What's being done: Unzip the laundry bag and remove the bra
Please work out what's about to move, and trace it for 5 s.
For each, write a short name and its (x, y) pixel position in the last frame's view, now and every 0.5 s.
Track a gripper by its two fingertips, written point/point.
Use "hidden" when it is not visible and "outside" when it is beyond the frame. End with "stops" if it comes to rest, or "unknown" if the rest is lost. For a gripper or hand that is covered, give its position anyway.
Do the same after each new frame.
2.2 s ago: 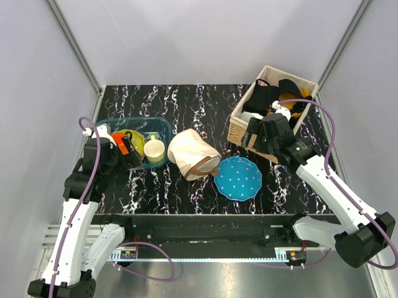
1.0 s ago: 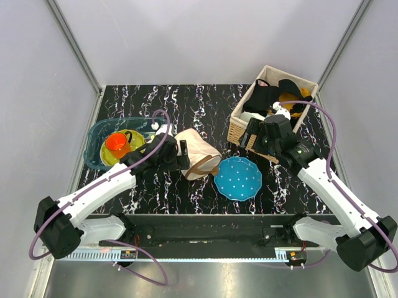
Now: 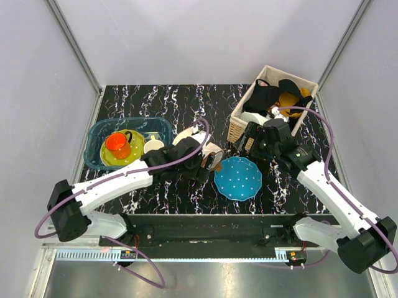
cream laundry bag with brown strap: (197, 153) (200, 144) (203, 137) (204, 143) (206, 152) (206, 165) (208, 176) (203, 165) (199, 150) (197, 138) (191, 140)
robot's left gripper: (191, 165)/(208, 174) (198, 155)/(198, 156) (194, 141)/(194, 141) (199, 147)/(200, 147) (187, 141)/(201, 144) (185, 146)/(199, 152) (201, 157)/(209, 162) (209, 159)/(209, 159) (190, 130)/(190, 130) (188, 125)/(188, 125) (183, 126)/(183, 126)
robot's right gripper: (235, 144)/(254, 151) (238, 145)/(257, 151) (225, 152)/(241, 151) (218, 156)/(229, 156) (228, 154)/(228, 154) (226, 165)/(226, 165) (225, 174)/(225, 174) (222, 168)/(233, 163) (224, 150)/(237, 154) (208, 147)/(216, 154) (217, 143)/(224, 150)

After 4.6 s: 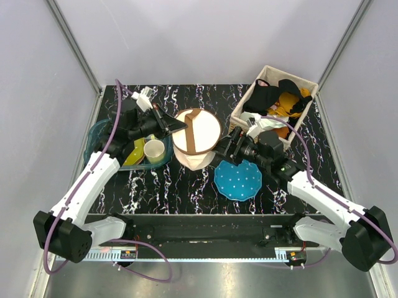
cream laundry bag with brown strap: (197, 138) (190, 140) (191, 146) (191, 161) (192, 175) (189, 173) (185, 167) (182, 162) (184, 159) (186, 157) (202, 154)
robot's left gripper: (187, 125)/(187, 125) (183, 126)/(183, 126) (181, 134)/(182, 134) (163, 137)/(177, 133) (189, 155)/(189, 155) (177, 145)/(177, 145) (171, 145)/(171, 145) (170, 145)/(170, 145) (167, 142)/(167, 142) (172, 143)/(173, 143) (175, 157)/(189, 157)
robot's right gripper: (207, 146)/(215, 154) (215, 142)/(222, 149) (202, 146)/(202, 146) (202, 163)/(202, 163) (203, 172)/(203, 172) (208, 154)/(220, 153) (197, 157)/(207, 166) (194, 154)/(202, 166) (193, 157)/(202, 169) (194, 158)/(194, 158) (214, 148)/(214, 148)

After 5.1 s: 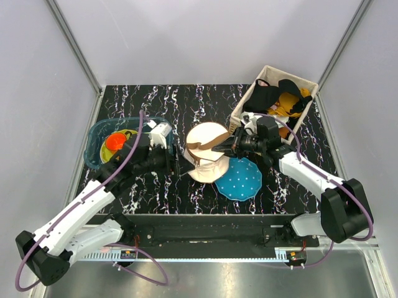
cream laundry bag with brown strap: (207, 153) (207, 152) (206, 151) (206, 151) (209, 163) (211, 163) (211, 162) (211, 162) (209, 160) stops
robot's left gripper: (182, 163)/(194, 166) (192, 168)/(198, 170) (193, 162)/(198, 164) (194, 161)/(194, 161) (183, 151)/(183, 151) (188, 171)/(197, 176) (190, 175)/(199, 180) (192, 171)/(200, 175) (193, 172)/(194, 173) (187, 170)/(187, 170) (183, 173)/(196, 179)
robot's right gripper: (213, 150)/(213, 150) (212, 148)/(212, 148) (212, 149)/(212, 149) (212, 149)/(212, 149) (215, 162)/(215, 162) (215, 160)/(215, 160) (214, 159)/(214, 159) stops

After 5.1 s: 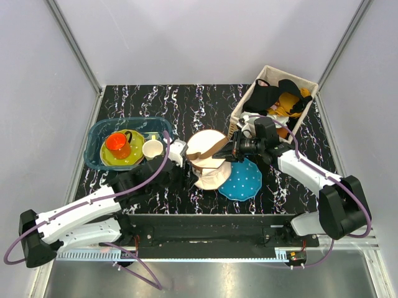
robot's left gripper: (187, 172)/(197, 177) (196, 173)/(198, 174) (190, 168)/(190, 168) (192, 176)/(199, 179) (198, 177)/(202, 179) (196, 174)/(196, 174) (197, 174)/(199, 176) (197, 174)/(197, 174) (190, 170)/(190, 170) (196, 175)/(201, 178) (200, 176)/(200, 176)

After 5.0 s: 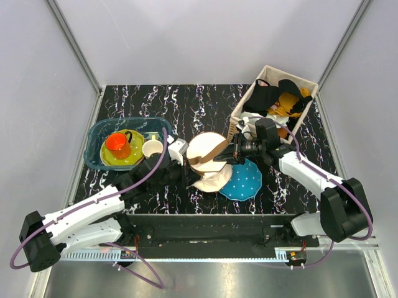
cream laundry bag with brown strap: (209, 162) (209, 162) (205, 161) (199, 160) (193, 160) (190, 160) (190, 159) (191, 157) (191, 165) stops
robot's left gripper: (200, 176)/(200, 176) (196, 172)/(196, 172) (187, 168)/(187, 168) (183, 162)/(183, 162) (180, 168)/(180, 168) (184, 173)/(184, 173) (184, 174)/(184, 174) (172, 169)/(172, 169) (178, 170)/(178, 170) (182, 180)/(182, 180) (180, 182)/(180, 182)
robot's right gripper: (214, 160)/(214, 160) (214, 159)/(214, 159) (215, 162)/(215, 162) (214, 160)/(214, 160) (215, 147)/(228, 152) (198, 171)/(209, 183) (193, 167)/(193, 167) (204, 165)/(204, 165) (205, 158)/(217, 162) (195, 169)/(207, 180) (196, 170)/(196, 170)

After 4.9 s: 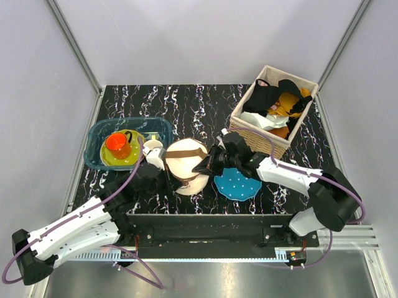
robot's left gripper: (181, 183)/(181, 183) (174, 171)/(174, 171) (178, 175)/(178, 175) (189, 186)/(189, 186) (189, 182)/(189, 182) (175, 174)/(175, 174) (179, 181)/(179, 181) (191, 189)/(191, 189) (181, 181)/(181, 181) (177, 175)/(177, 175) (175, 179)/(175, 179)
robot's right gripper: (194, 170)/(194, 170) (207, 160)/(207, 160) (212, 160)/(225, 163) (198, 166)/(208, 174) (202, 164)/(202, 164) (206, 160)/(210, 160) (209, 167)/(220, 175) (197, 169)/(202, 173) (202, 163)/(202, 163) (205, 163)/(205, 163) (210, 161)/(214, 162)

